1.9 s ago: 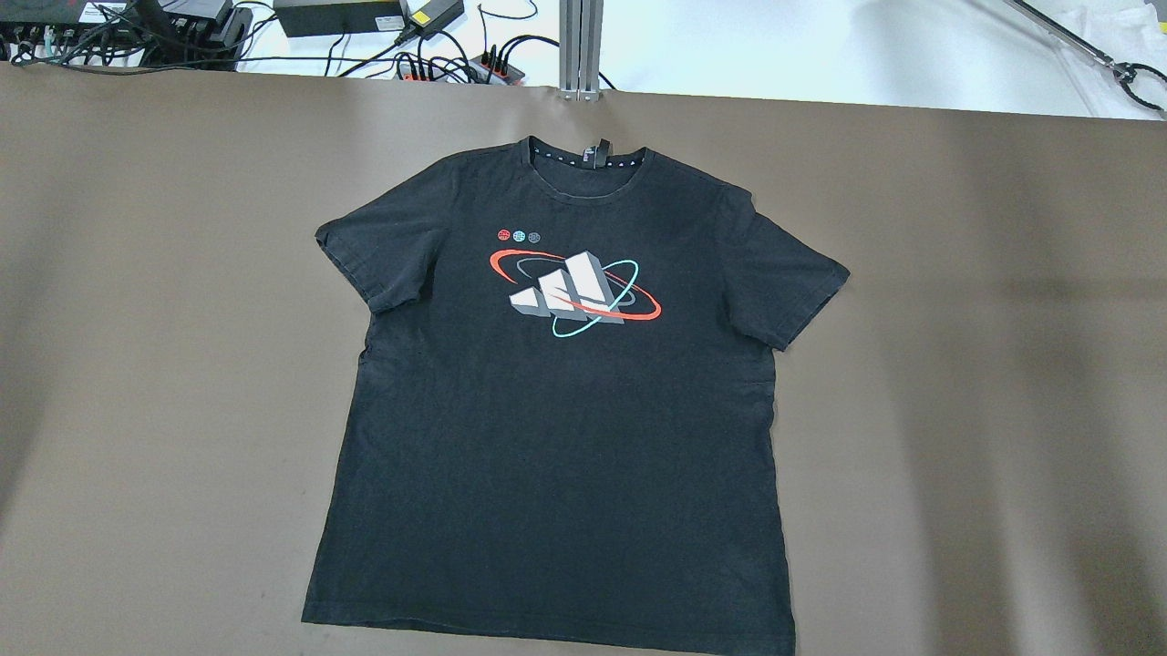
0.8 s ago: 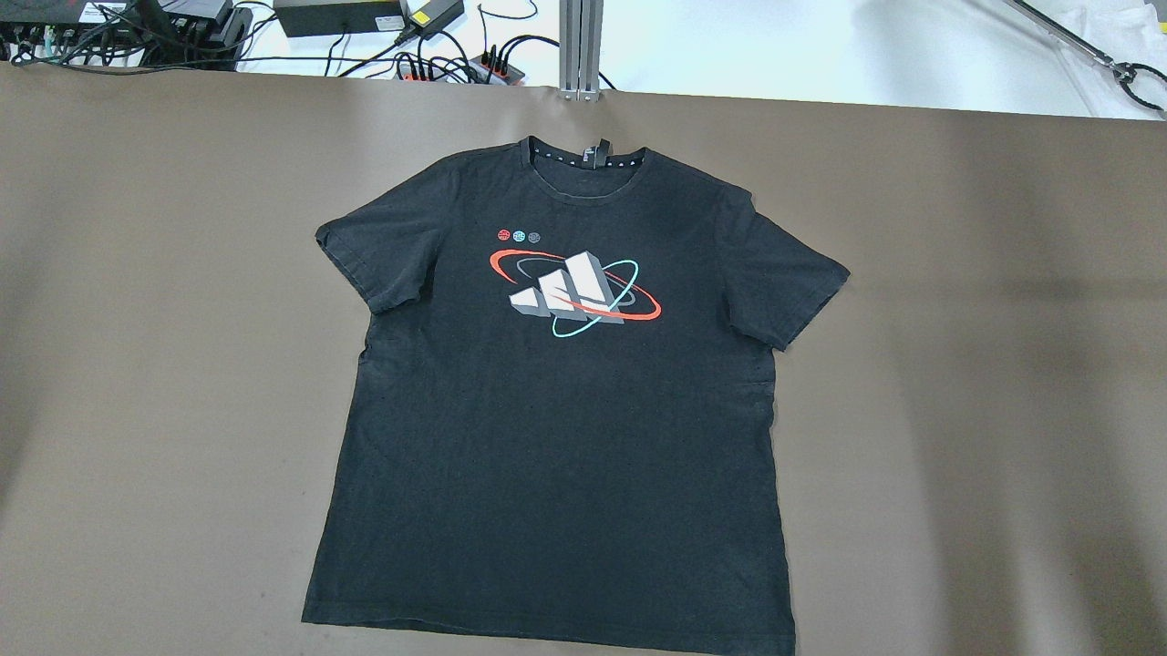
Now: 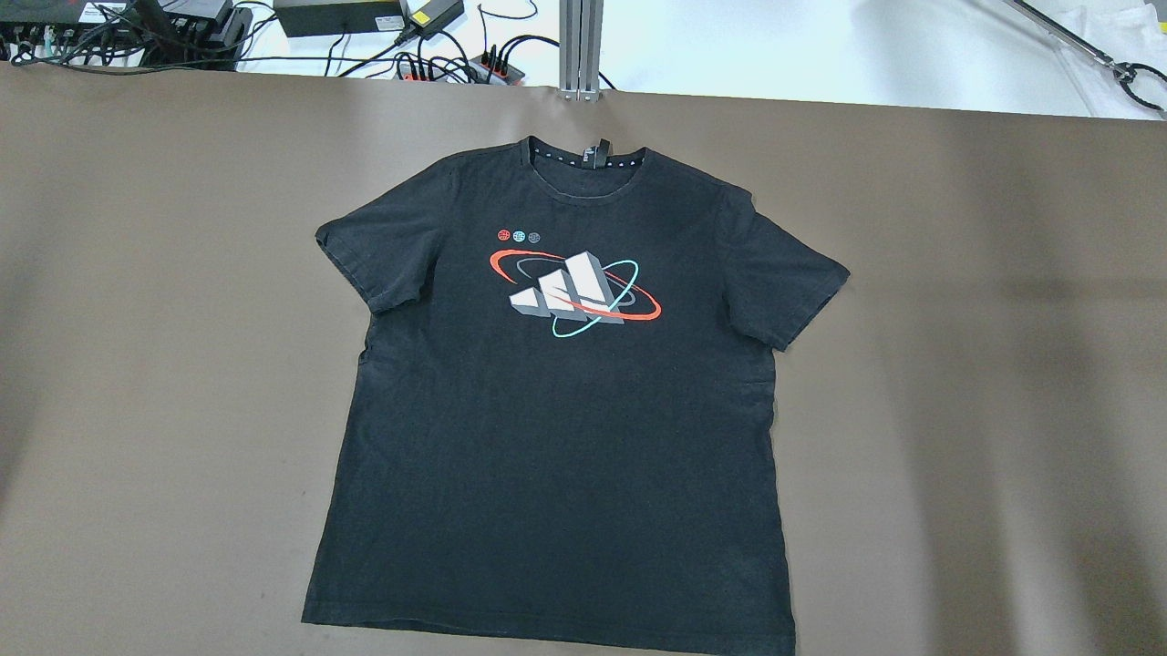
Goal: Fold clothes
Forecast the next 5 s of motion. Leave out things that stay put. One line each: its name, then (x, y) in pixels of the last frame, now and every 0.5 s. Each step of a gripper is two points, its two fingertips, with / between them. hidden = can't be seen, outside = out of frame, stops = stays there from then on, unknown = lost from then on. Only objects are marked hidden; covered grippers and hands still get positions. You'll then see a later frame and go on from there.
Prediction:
robot's right gripper: outside (1081, 240)/(1142, 244) (940, 234)/(992, 240) (869, 254)/(913, 257) (846, 269)/(879, 270) (837, 270)/(864, 271) (845, 269)/(845, 269) (799, 249)/(800, 249) (730, 251)/(731, 251) (689, 242)/(689, 242) (664, 240)/(690, 245)

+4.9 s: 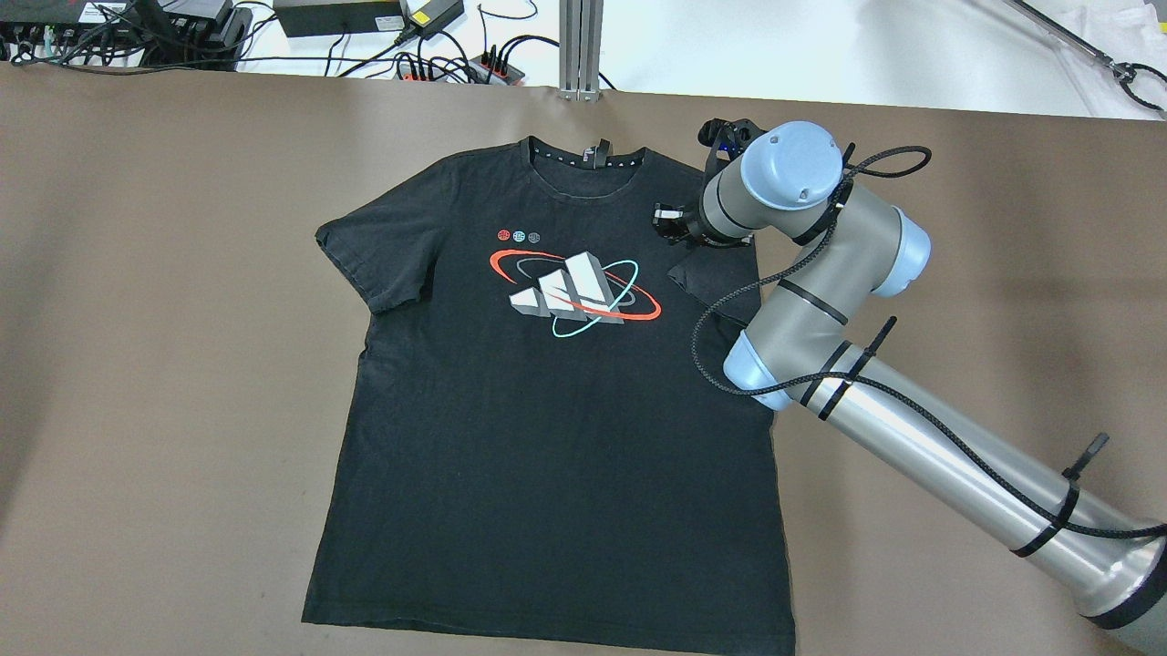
robot's left gripper: outside outside (118, 151)/(176, 172) (289, 203)/(325, 213) (315, 227)/(333, 232) (320, 230)/(330, 232) (346, 214)/(346, 214) (419, 204)/(419, 204) (462, 206)/(463, 206) (464, 211)/(471, 211) (423, 238)/(471, 239)
robot's right gripper: (670, 240)/(686, 243) (656, 241)/(711, 252) (664, 246)/(722, 258) (679, 257)/(737, 268) stops

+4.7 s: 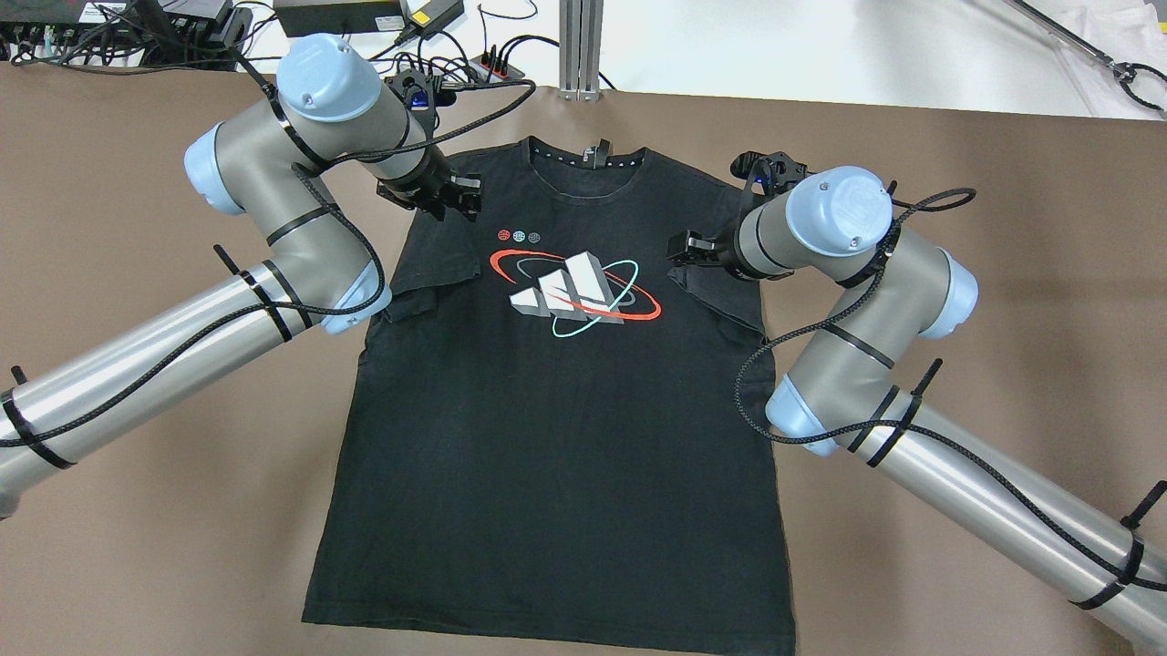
robot's left gripper: (447, 215)/(475, 215) (411, 255)/(468, 256) (380, 292)/(438, 290) (322, 370)/(384, 363) (313, 385)/(375, 378) (316, 389)/(378, 382) (326, 401)/(388, 394) (322, 406)/(384, 398) (291, 507)/(350, 492) (289, 601)/(335, 590) (302, 616)/(329, 609)
robot's right gripper: (678, 260)/(736, 272) (677, 261)/(735, 273) (670, 296)/(728, 313) (706, 420)/(765, 450) (758, 583)/(812, 614) (781, 637)/outside (785, 643)/outside (798, 647)/(799, 647) stops

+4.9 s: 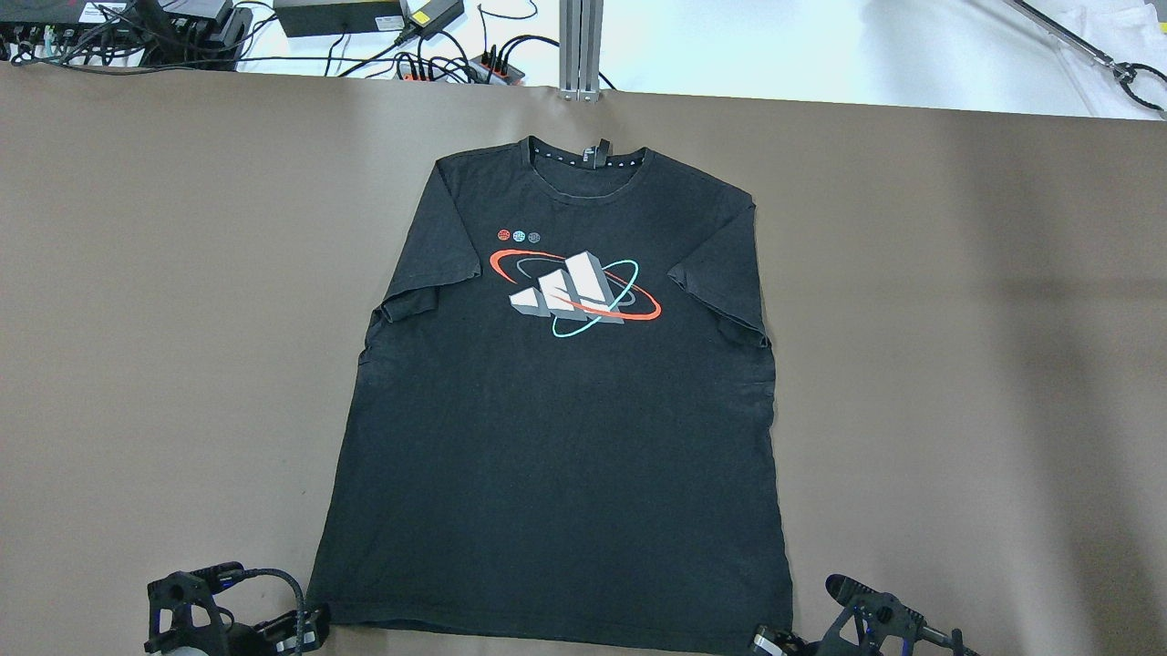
black printed t-shirt: (563, 408) (563, 408) (558, 413) (557, 395) (562, 343) (561, 307) (559, 285) (565, 281) stops
robot's left gripper: (298, 617)/(332, 608) (314, 613)/(316, 613) (288, 618)/(290, 618) (305, 530)/(307, 529) (352, 368)/(353, 368) (322, 253)/(324, 252) (305, 208)/(306, 208) (353, 168)/(355, 168) (383, 143)/(384, 142) (381, 144)/(383, 143) (363, 146)/(388, 140)
robot's right gripper: (793, 642)/(794, 642) (795, 642)/(796, 642) (804, 643)/(805, 643) (779, 582)/(780, 583) (788, 410)/(789, 411) (791, 289)/(792, 289) (812, 227)/(812, 227) (810, 219)/(811, 219) (805, 216)/(805, 216) (792, 209)/(793, 210) (752, 175)/(777, 186)

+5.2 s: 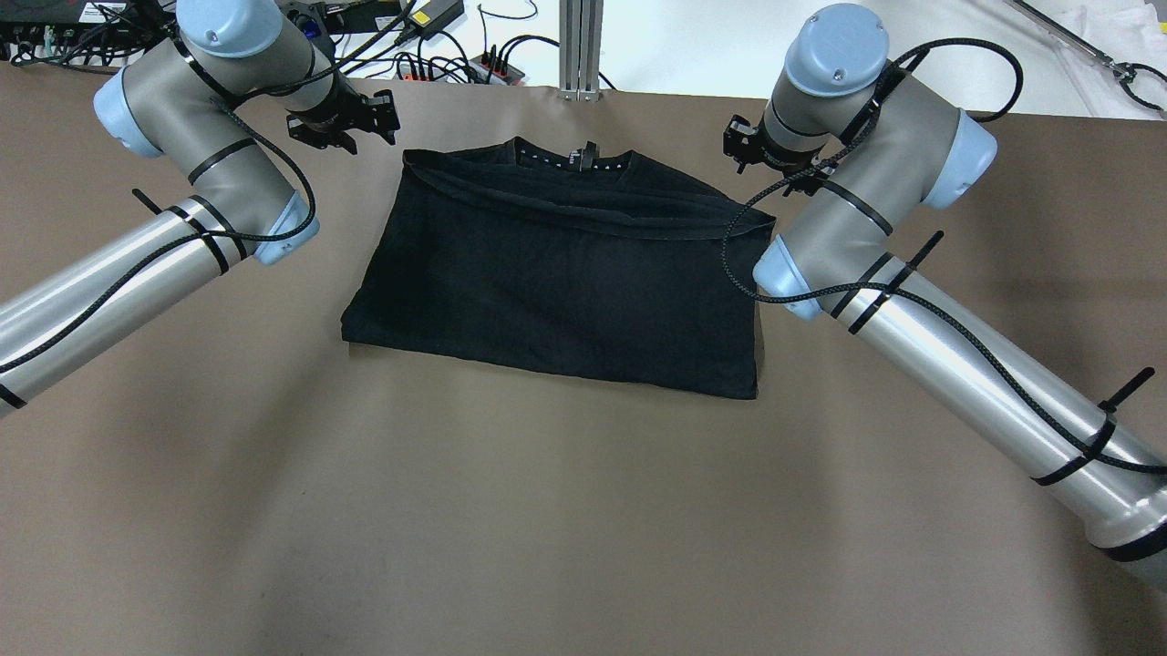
black printed t-shirt: (562, 272) (562, 272) (562, 272) (562, 272) (569, 289) (589, 331) (608, 374) (625, 422) (627, 435) stops
robot's left gripper: (359, 148)/(390, 140) (355, 150)/(394, 140) (355, 151)/(394, 141) (355, 149)/(393, 139) (354, 148)/(393, 138) (355, 148)/(394, 138) (358, 145)/(398, 134) (360, 145)/(400, 133) (375, 155)/(419, 141) (375, 266)/(420, 249) (367, 366)/(411, 352)
robot's right gripper: (742, 168)/(784, 188) (734, 249)/(776, 274) (737, 329)/(778, 357) (734, 351)/(773, 376) (742, 370)/(753, 377) (747, 381)/(749, 382) (749, 481)/(751, 483) (731, 643)/(734, 645) (718, 638)/outside (716, 571)/(781, 613) (711, 516)/(773, 560)

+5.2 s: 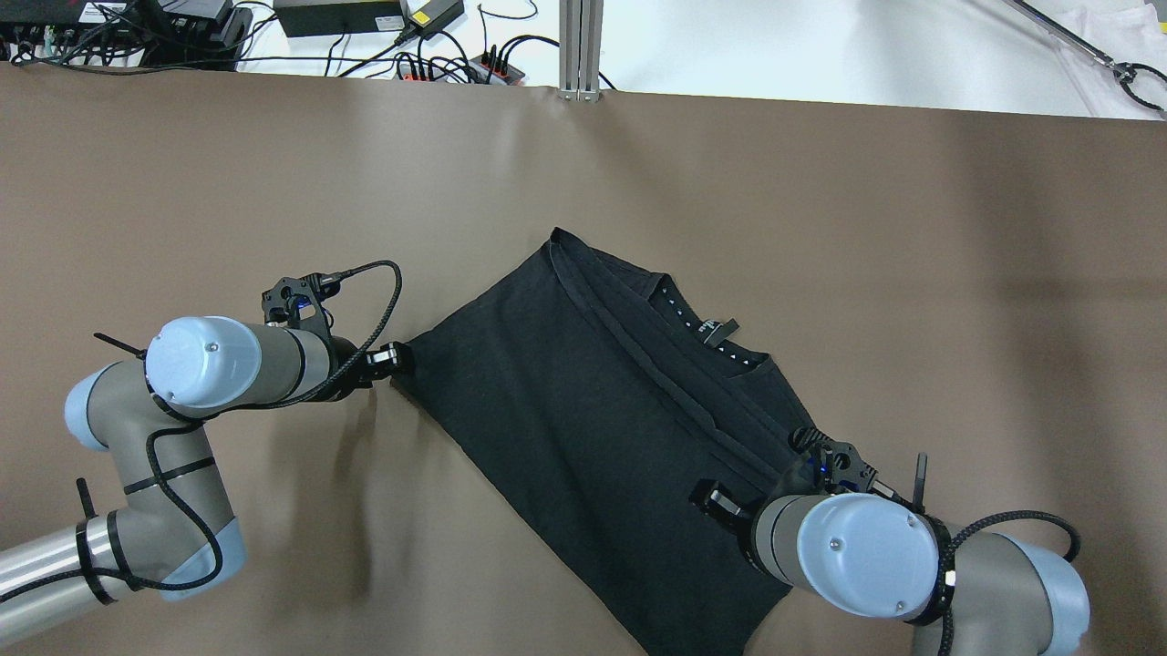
black printed t-shirt: (627, 436) (627, 435) (610, 418) (569, 373) (555, 344) stops
robot's left gripper: (372, 379)/(412, 365) (398, 382)/(404, 379) (389, 323)/(389, 323) (435, 182)/(435, 182) (486, 123)/(487, 123) (453, 126)/(491, 117) (419, 136)/(477, 123) (413, 138)/(472, 124) (408, 140)/(467, 126) (400, 146)/(458, 132) (397, 149)/(455, 135)
robot's right gripper: (711, 508)/(773, 552) (712, 504)/(773, 548) (713, 499)/(774, 543) (709, 484)/(770, 530) (701, 474)/(761, 519) (672, 452)/(730, 489) (616, 445)/(652, 448) (599, 448)/(631, 443) (594, 480)/(626, 473) (603, 492)/(615, 489) (614, 493)/(614, 493)

